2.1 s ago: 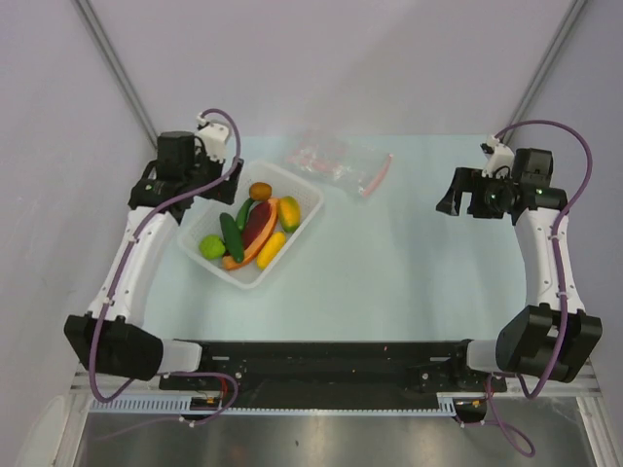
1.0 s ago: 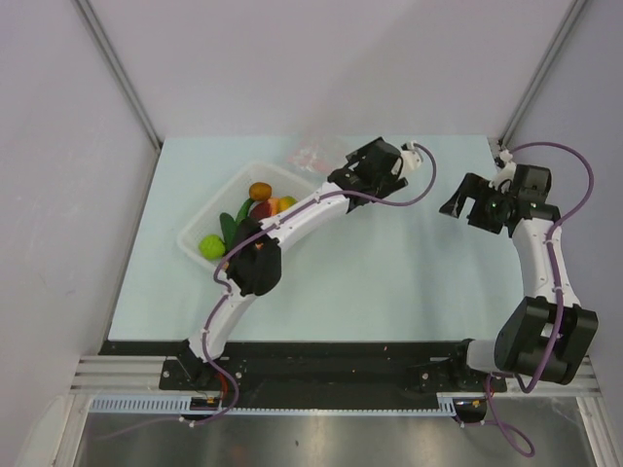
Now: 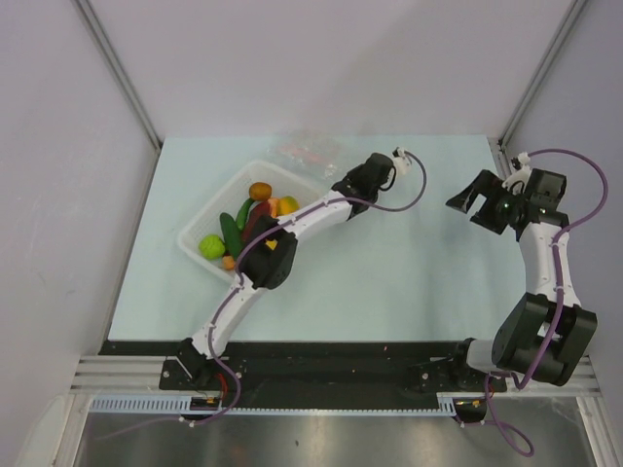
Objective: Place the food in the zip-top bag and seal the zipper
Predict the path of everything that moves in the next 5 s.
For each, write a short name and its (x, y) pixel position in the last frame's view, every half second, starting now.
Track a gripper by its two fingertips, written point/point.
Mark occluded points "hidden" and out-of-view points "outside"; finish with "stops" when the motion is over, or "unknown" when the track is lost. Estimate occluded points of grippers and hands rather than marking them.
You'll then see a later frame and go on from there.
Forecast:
clear zip-top bag: (326, 161) (355, 121) (370, 143) (385, 180) (385, 161) (396, 167) (414, 173) (425, 206) (398, 216) stops
robot's left gripper: (360, 169)/(360, 169) (361, 92)/(361, 92) (365, 146)/(365, 146) (381, 171)/(381, 171) (375, 162)/(375, 162) (385, 169)/(385, 169) (387, 176)/(387, 176) (359, 223)/(375, 220) (241, 194)/(267, 199) (252, 199)/(271, 209) (248, 220)/(271, 230)
robot's right gripper: (448, 202)/(471, 217) (462, 168)/(479, 179) (440, 162)/(461, 168) (420, 154)/(435, 169) (416, 166)/(429, 180) (416, 161)/(427, 173) (428, 174)/(428, 174) (409, 196)/(409, 196) (381, 202)/(381, 202) stops

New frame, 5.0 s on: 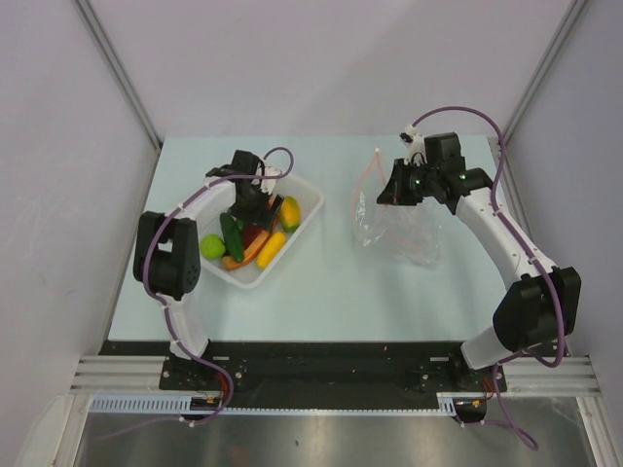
clear zip-top bag: (397, 216) (397, 216) (397, 216) (397, 216) (396, 217) (384, 216) (356, 213) (338, 218) (337, 223) (341, 227) (342, 233)
orange and dark red meat slab: (255, 233) (255, 233) (255, 233) (255, 233) (255, 233) (254, 226) (262, 191) (302, 143) (351, 143) (366, 168) (353, 199)
dark green cucumber: (232, 236) (232, 237) (232, 238) (231, 239) (230, 239) (228, 232) (227, 222) (231, 223) (231, 223) (231, 223) hidden
green chili pepper: (243, 214) (243, 214) (243, 214) (243, 214) (243, 214) (249, 216) (263, 217) (267, 214) stops
robot's left gripper: (248, 221)/(271, 231) (252, 218)/(277, 228) (250, 219)/(278, 228) (246, 216)/(274, 225) (252, 221)/(277, 228) (250, 206)/(273, 212) (259, 185)/(282, 189) (296, 115)/(316, 129) (360, 112)/(369, 139) (370, 153)/(378, 180) (371, 169)/(375, 203)
robot's right gripper: (378, 201)/(378, 201) (378, 201)/(378, 201) (379, 201)/(379, 201) (378, 201)/(378, 201) (378, 202)/(378, 202) (372, 202)/(372, 202) (354, 190)/(354, 190) (347, 197)/(347, 197) (349, 206)/(349, 206) (351, 207)/(351, 207) (354, 206)/(354, 206)

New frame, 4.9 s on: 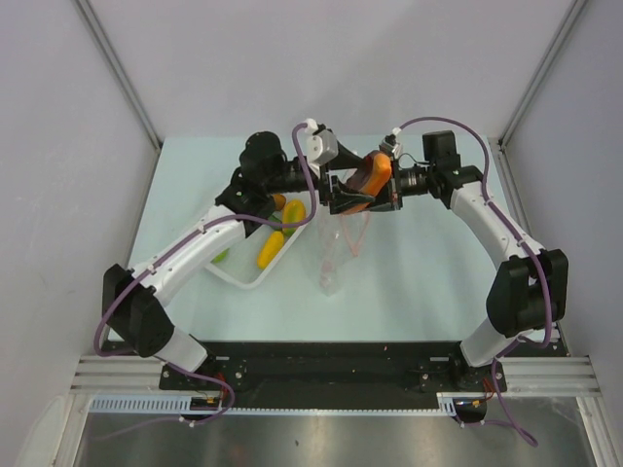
clear zip-top bag: (343, 232) (340, 236) (356, 234) (389, 205) (378, 229) (368, 238) (363, 235) (334, 216) (317, 213) (317, 208) (329, 212)
orange and dark red meat slab: (362, 185) (333, 233) (353, 256) (384, 228) (383, 251) (375, 259) (372, 255) (338, 239) (311, 232) (308, 230) (320, 231)
yellow squash: (271, 250) (271, 250) (271, 250) (271, 250) (271, 250) (271, 250) (266, 233) (267, 193) (311, 173) (318, 184) (333, 207)
robot's left gripper: (370, 167)/(375, 197) (364, 166)/(369, 206) (305, 148)/(323, 179) (249, 178)/(274, 192) (248, 189)/(272, 199) (256, 237)/(277, 246) (265, 249)/(278, 253) (263, 198)/(273, 201) (303, 159)/(312, 168) (307, 177)/(322, 184) (284, 160)/(312, 178)
robot's right gripper: (354, 209)/(354, 209) (357, 203)/(357, 203) (361, 208)/(361, 208) (387, 192)/(387, 192) (368, 199)/(368, 199) (344, 215)/(344, 215) (341, 214)/(341, 214) (323, 189)/(323, 189) (318, 190)/(318, 190) (328, 186)/(328, 186) (348, 184)/(348, 184)

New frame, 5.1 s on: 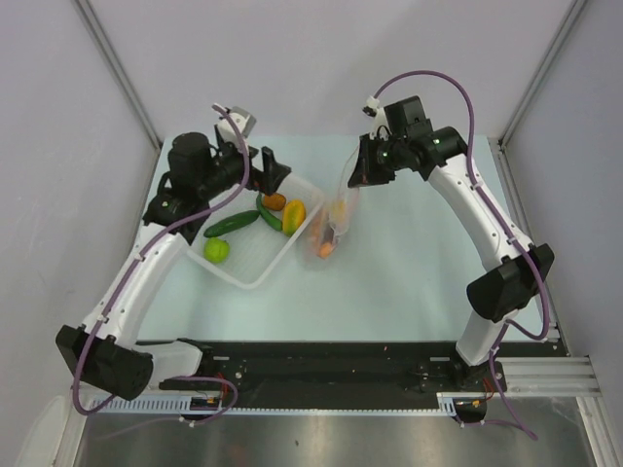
clear zip-top bag: (333, 214) (344, 215) (346, 214) (347, 211) (349, 207) (351, 208) (357, 206) stops
orange and dark red meat slab: (323, 232) (346, 232) (347, 236) (347, 236) (349, 232) (351, 230) (356, 227) stops
yellow squash: (338, 213) (351, 213) (347, 218) (346, 217) (350, 214) (351, 213) (354, 210) stops
dark green cucumber: (231, 224) (231, 224) (231, 223) (250, 202) (319, 144) (359, 160) (351, 203) (358, 210) stops
yellow-green mango: (293, 217) (293, 217) (293, 217) (293, 217) (293, 217) (293, 217) (293, 217) (293, 217) (293, 217) (294, 216) (298, 175)
robot's left gripper: (260, 152)/(290, 169) (243, 189)/(261, 210) (241, 214)/(252, 233) (256, 191)/(264, 201) (329, 123)/(336, 138) (361, 139)/(369, 150) (340, 145)/(361, 170) (249, 173)/(277, 174) (269, 208)/(291, 204) (287, 216)/(307, 214) (287, 158)/(306, 162)
robot's right gripper: (350, 184)/(350, 184) (339, 178)/(339, 178) (346, 191)/(346, 191) (356, 191)/(356, 191) (358, 184)/(358, 184) (364, 181)/(364, 181) (371, 176)/(371, 176) (366, 180)/(366, 180) stops

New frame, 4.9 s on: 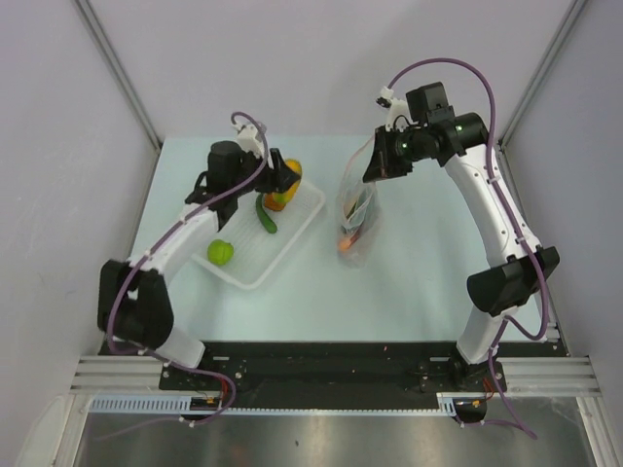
clear zip-top bag: (359, 207) (359, 207) (361, 203) (361, 203) (350, 207) (357, 210) (363, 210) (366, 210) (375, 203) (386, 204) (371, 205)
orange and dark red meat slab: (357, 230) (357, 228) (357, 227) (357, 227) (354, 231) (356, 232) (359, 232) (362, 233) (371, 227) (389, 228) (374, 227)
yellow squash: (354, 209) (353, 207) hidden hidden (347, 218) (352, 214) (352, 214) (355, 216) (364, 210) (374, 212) (361, 212)
dark green cucumber: (358, 210) (357, 210) (357, 210) (357, 210) (351, 217) (354, 215) (359, 215) (361, 214) (371, 210) (385, 216) (373, 214)
yellow-green mango: (287, 181) (355, 148) (358, 167) (356, 195) (343, 213) (353, 215) (361, 216) (363, 216) (371, 209) (379, 214) (364, 214)
green apple: (220, 252) (220, 252) hidden (220, 252) (220, 252) (220, 253) (232, 248) (335, 145) (376, 174) (377, 186) (377, 196)
robot's left gripper: (281, 174)/(300, 176) (350, 130)/(364, 145) (353, 156)/(369, 167) (288, 138)/(317, 147) (206, 209)/(235, 222) (202, 242)/(229, 255) (224, 247)/(239, 253) (329, 136)/(339, 150) (372, 174)/(378, 187) (352, 153)/(372, 174) (256, 190)/(283, 190)
robot's right gripper: (365, 179)/(365, 179) (364, 177)/(364, 177) (368, 176)/(368, 176) (371, 175)/(371, 175) (361, 186)/(361, 186) (369, 183)/(369, 183) (376, 185)/(376, 185) (380, 183)/(380, 183) (388, 177)/(388, 177) (389, 177)/(389, 177) (378, 179)/(378, 179)

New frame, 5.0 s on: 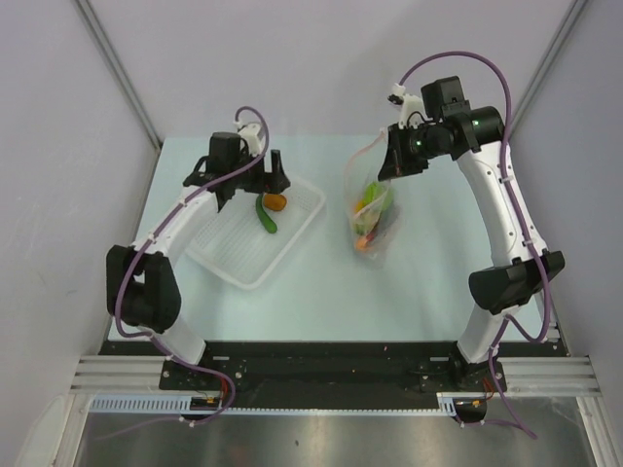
clear zip-top bag: (373, 204) (357, 206) stops
orange and dark red meat slab: (376, 227) (358, 233) (358, 233) (362, 231) (362, 231) (365, 231) (365, 231) (365, 231) (365, 231) (365, 231) (361, 235)
yellow squash: (362, 211) (348, 216) (348, 217) (351, 216) (352, 216) (354, 217) (354, 217) (354, 217) (354, 217) (354, 217) (350, 220)
dark green cucumber: (375, 214) (356, 217) (356, 217) (360, 215) (361, 215) (363, 216) (363, 216) (363, 216) (363, 216) (363, 216) (359, 219)
yellow-green mango: (365, 214) (352, 214) (353, 215) stops
green apple: (379, 196) (362, 196) (361, 192) stops
green chili pepper: (265, 214) (264, 214) (257, 210) (311, 135) (371, 152) (365, 209) (363, 217) (363, 220) (363, 220) (363, 220) (359, 223)
brown kiwi: (274, 201) (274, 201) (274, 201) (274, 201) hidden (274, 201) (274, 201) (274, 201) (274, 201) (282, 186) (344, 169)
robot's left gripper: (264, 181)/(290, 184) (248, 215)/(271, 213) (253, 219)/(261, 219) (288, 128)/(296, 130) (377, 154)/(382, 161) (348, 164)/(366, 182) (268, 172)/(296, 177) (263, 197)/(291, 200) (264, 201)/(290, 205) (271, 193)/(290, 198) (345, 140)/(355, 161)

